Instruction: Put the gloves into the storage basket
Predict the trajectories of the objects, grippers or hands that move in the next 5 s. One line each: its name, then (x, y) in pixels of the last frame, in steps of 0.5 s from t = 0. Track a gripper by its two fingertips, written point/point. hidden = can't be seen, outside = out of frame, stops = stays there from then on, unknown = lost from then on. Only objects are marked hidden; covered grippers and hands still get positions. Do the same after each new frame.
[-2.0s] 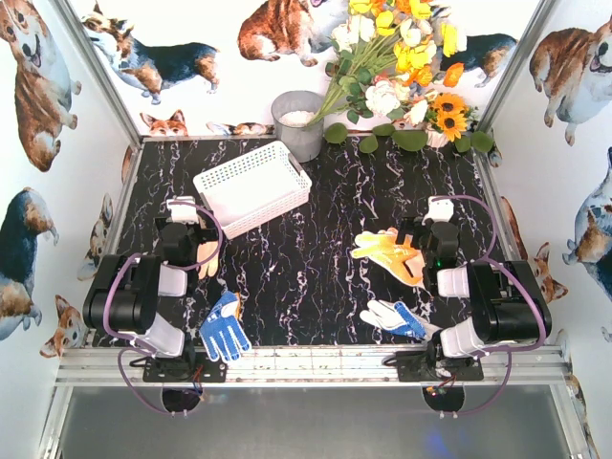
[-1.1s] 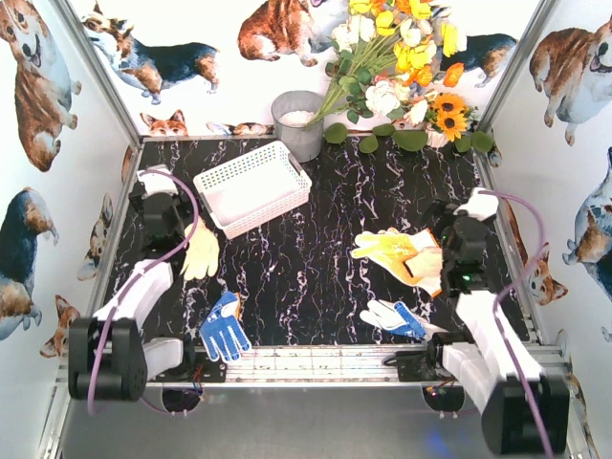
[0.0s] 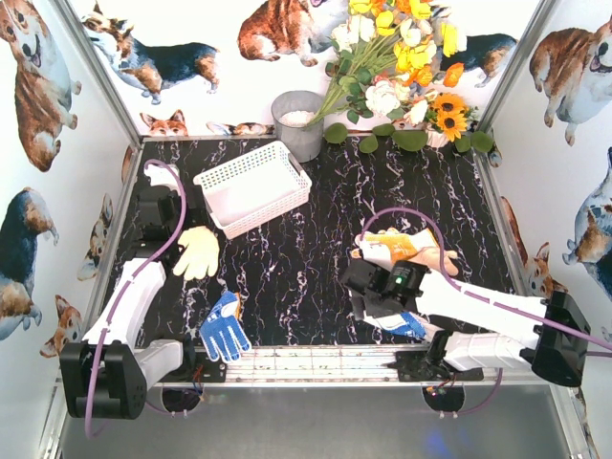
blue and white work glove: (400, 320) (400, 320) (400, 320) (362, 315) (313, 288) (317, 269) (321, 264) (322, 266) (323, 268) (324, 270) (324, 276)
robot's left gripper: (168, 210)/(202, 206) (169, 210)/(202, 205) (171, 209)/(204, 204) (184, 207)/(216, 205) (196, 209)/(227, 209) (236, 238)/(264, 237) (285, 274)/(308, 272) (303, 278)/(320, 272) (310, 269)/(311, 268) (316, 237)/(321, 233) (292, 220)/(311, 207)
robot's right gripper: (364, 312)/(389, 307) (370, 316)/(382, 314) (372, 321)/(376, 320) (342, 298)/(342, 298) (312, 260)/(312, 260) (310, 247)/(332, 248) (333, 276)/(347, 277) (333, 278)/(343, 278) (334, 277)/(335, 277) (342, 290)/(342, 290) (346, 296)/(346, 296)

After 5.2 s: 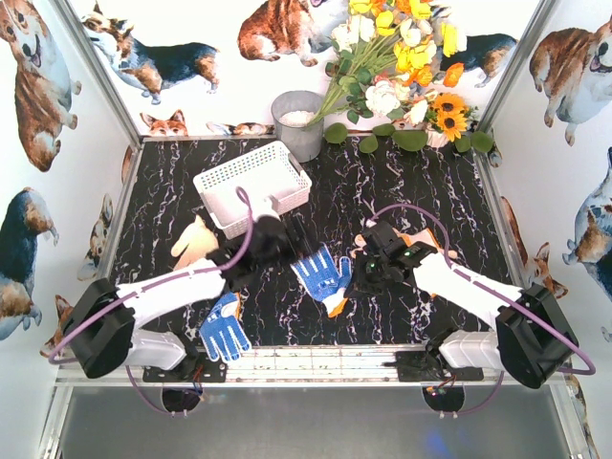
blue and white work glove: (323, 279) (324, 276) (325, 274) (324, 279) (322, 285) (319, 288) (315, 290) stops
blue and white work glove: (225, 327) (225, 327) (225, 327) (225, 327) (225, 327) (225, 327) (225, 327) (225, 327) (225, 327) (227, 323) (245, 298)
robot's left gripper: (300, 254)/(322, 245) (314, 297)/(327, 291) (319, 294)/(324, 291) (298, 292)/(303, 290) (305, 287)/(319, 283) (320, 297)/(330, 295) (318, 301)/(328, 298) (300, 265)/(326, 264) (230, 262)/(259, 253) (222, 299)/(238, 294) (229, 306)/(231, 306)
robot's right gripper: (346, 295)/(346, 295) (344, 294)/(344, 294) (343, 295)/(343, 295) (327, 320)/(327, 320) (337, 300)/(346, 302) (337, 292)/(341, 292) (328, 285)/(332, 286) (332, 270)/(354, 272) (362, 257)/(389, 262) (358, 267)/(385, 273) (359, 273)/(385, 279)

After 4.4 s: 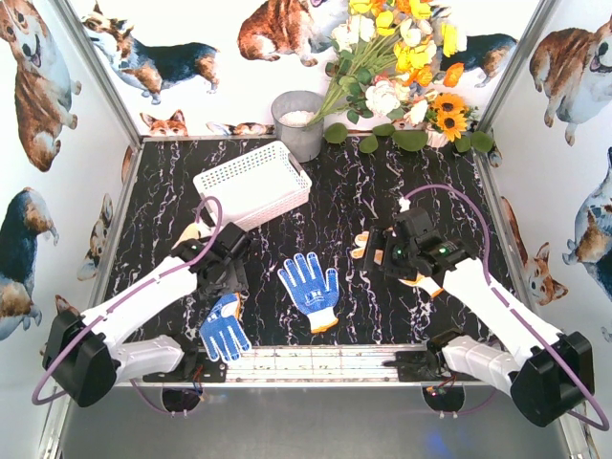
blue and white work glove: (225, 327) (243, 301) (261, 276) (286, 258) (307, 272) (307, 272) (305, 268) (327, 279) (330, 272) (327, 264) (325, 264)
robot's left gripper: (219, 295)/(238, 289) (226, 306)/(233, 304) (250, 267)/(250, 267) (284, 244)/(284, 244) (303, 251)/(303, 251) (305, 256)/(305, 256) (301, 250)/(301, 250) (286, 245)/(295, 246) (283, 238)/(299, 241) (310, 259)/(328, 270) (325, 253)/(335, 262)
robot's right gripper: (359, 267)/(386, 273) (359, 272)/(385, 278) (357, 273)/(383, 279) (336, 269)/(356, 270) (318, 277)/(332, 269) (316, 269)/(327, 261) (318, 270)/(318, 270) (339, 275)/(340, 275) (336, 269)/(337, 269) (332, 257)/(332, 257) (329, 252)/(329, 253)

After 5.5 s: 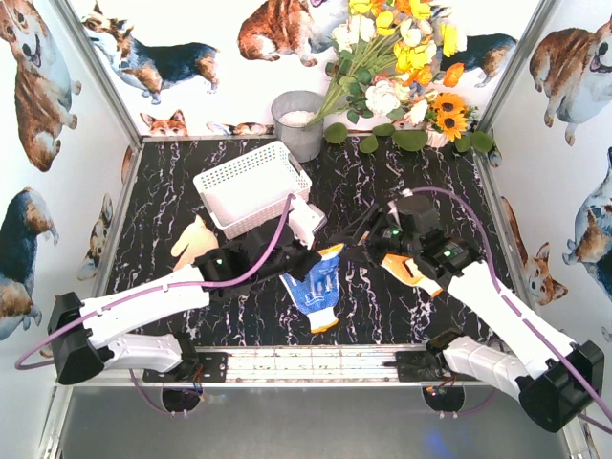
blue and white work glove: (323, 269) (313, 255) (306, 255) (297, 243) (284, 218) (296, 236) (309, 255) (320, 274) (325, 289) stops
robot's left gripper: (321, 256)/(321, 256) (304, 236)/(304, 236) (303, 248)/(303, 248) (298, 237)/(298, 237) (288, 210)/(288, 210) (298, 259)/(298, 259) (306, 273)/(306, 273) (312, 296)/(315, 298) (300, 276)/(320, 279) (298, 284)/(313, 281) (302, 287)/(314, 283)
robot's right gripper: (331, 239)/(340, 252) (324, 255)/(338, 242) (315, 252)/(325, 230) (310, 228)/(310, 228) (296, 201)/(296, 201) (308, 249)/(308, 249) (317, 271)/(317, 271) (326, 285)/(328, 283) (343, 289)/(355, 290) (348, 291)/(361, 296) (343, 291)/(354, 296)

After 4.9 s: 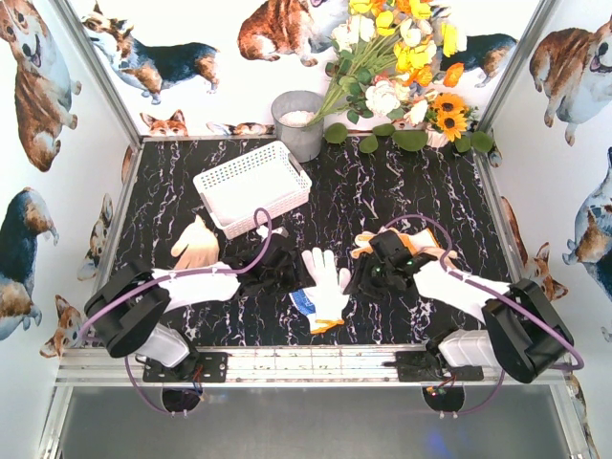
blue and white work glove: (325, 289) (325, 289) (325, 289) (324, 289) (320, 289) (316, 289) (315, 289) (314, 289) (311, 288) (308, 289) (306, 288)
robot's left gripper: (301, 288)/(314, 283) (307, 284)/(311, 283) (309, 277)/(309, 277) (307, 277)/(307, 277) (299, 279)/(299, 279) (297, 283)/(297, 283) (295, 285)/(295, 285) (295, 285)/(295, 285) (292, 281)/(292, 281) (287, 283)/(287, 283) (285, 286)/(285, 286)
robot's right gripper: (345, 292)/(356, 297) (337, 288)/(344, 291) (343, 288)/(343, 288) (337, 286)/(337, 286) (336, 284)/(336, 284) (333, 288)/(340, 289) (333, 288)/(343, 289) (336, 289)/(336, 289) (333, 283)/(333, 283) (328, 286)/(328, 286) (327, 284)/(327, 284)

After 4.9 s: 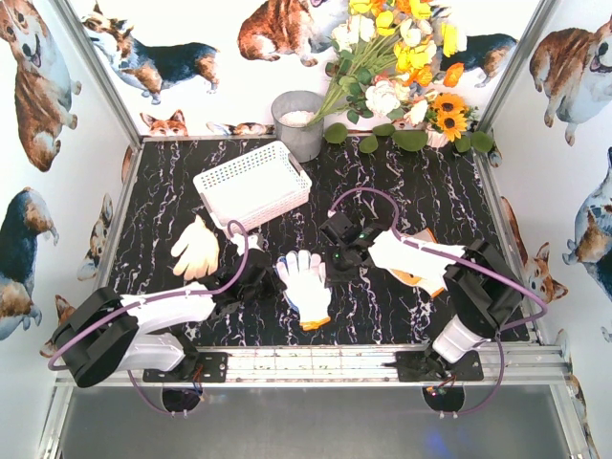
robot's left gripper: (285, 286)/(285, 286) (282, 290)/(282, 290) (266, 283)/(286, 277) (289, 284)/(296, 282) (289, 293)/(304, 289) (264, 267)/(279, 261) (261, 271)/(272, 267) (266, 273)/(271, 271) (267, 268)/(271, 268) stops
robot's right gripper: (327, 285)/(327, 285) (323, 282)/(323, 282) (315, 276)/(328, 275) (313, 299)/(320, 300) (320, 304)/(326, 304) (318, 310)/(327, 309) (298, 311)/(308, 305) (290, 309)/(301, 302) (287, 308)/(296, 302) (291, 307)/(294, 305) (292, 305)/(292, 305)

